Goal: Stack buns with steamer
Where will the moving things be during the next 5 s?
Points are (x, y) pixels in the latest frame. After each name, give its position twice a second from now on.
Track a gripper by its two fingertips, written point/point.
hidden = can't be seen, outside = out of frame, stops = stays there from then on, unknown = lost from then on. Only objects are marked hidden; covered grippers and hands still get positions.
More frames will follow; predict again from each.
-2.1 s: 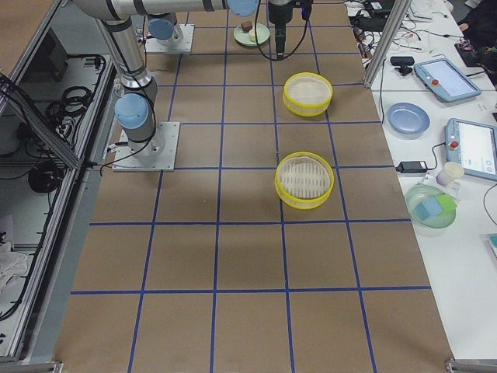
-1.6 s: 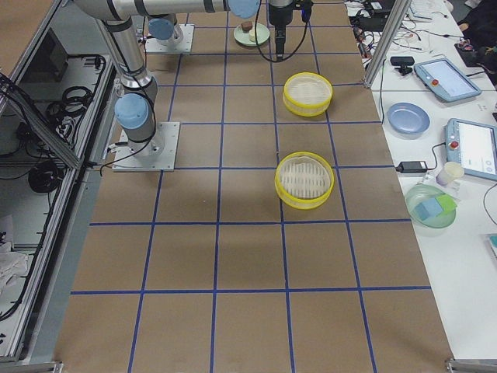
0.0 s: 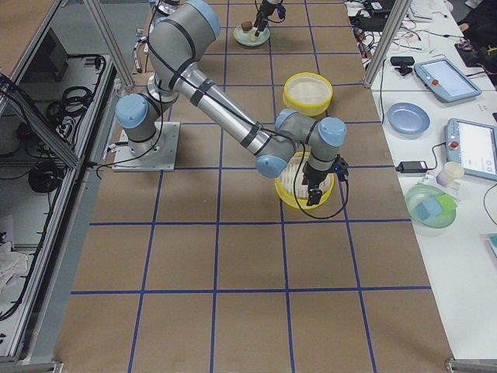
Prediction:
yellow steamer basket: (304, 180) (304, 180) (305, 179) (305, 178) (306, 176) (306, 168) (306, 153) (307, 134) (308, 113) (309, 96) (309, 85)
white bun: (255, 35) (255, 35) (264, 37) (280, 41) (297, 44) (306, 55) (307, 76) hidden hidden hidden hidden
right gripper: (312, 205)/(314, 195) (310, 212)/(312, 201) (310, 212)/(311, 202) (311, 208)/(312, 200) (312, 204)/(313, 198) (312, 194)/(312, 190) (310, 178)/(311, 174) (308, 156)/(309, 152) (306, 133)/(307, 130) (305, 112)/(306, 108) (305, 99)/(306, 95)
left gripper: (257, 36)/(255, 30) (256, 37)/(256, 31) (266, 39)/(266, 33) (284, 41)/(280, 36) (301, 43)/(295, 39) (309, 53)/(303, 50) (308, 73)/(304, 69) (313, 61)/(307, 59) (318, 42)/(310, 41) (301, 28)/(297, 26) (284, 20)/(281, 17)

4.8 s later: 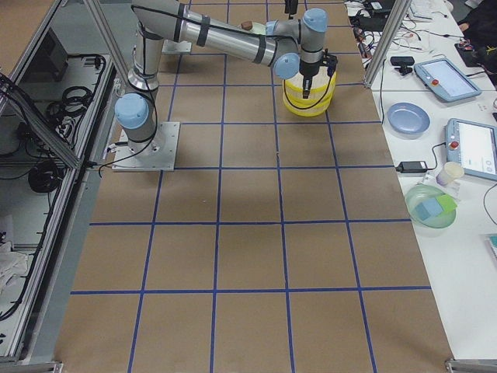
brown bun: (247, 26) (247, 26) (247, 26) (247, 26) (247, 26) hidden hidden hidden (305, 33) (307, 57) (305, 61)
right gripper: (305, 99)/(306, 95) (304, 99)/(305, 95) (304, 99)/(305, 95) (305, 100)/(306, 96) (306, 101)/(307, 97) (305, 99)/(306, 93) (304, 95)/(304, 87) (288, 74)/(289, 68) (279, 61)/(279, 56) stops
left gripper: (291, 19)/(289, 17) (273, 21)/(269, 16) (259, 23)/(254, 16) (255, 25)/(250, 20) (252, 27)/(247, 23) (264, 26)/(258, 23) (276, 24)/(270, 23) (295, 24)/(289, 23) (308, 32)/(302, 32) (311, 55)/(303, 55) (314, 56)/(301, 56)

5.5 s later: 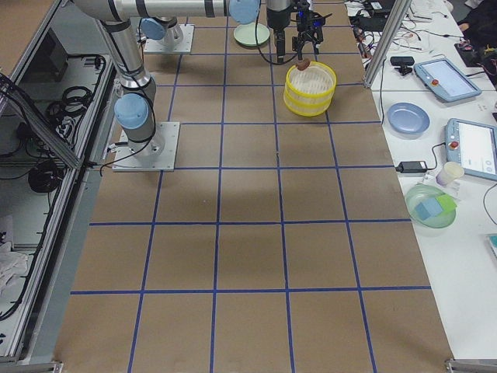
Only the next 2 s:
brown bun: (303, 64) (305, 70) (306, 75) stops
left gripper: (317, 55)/(299, 57) (315, 41)/(300, 42) (314, 28)/(301, 27) outside outside

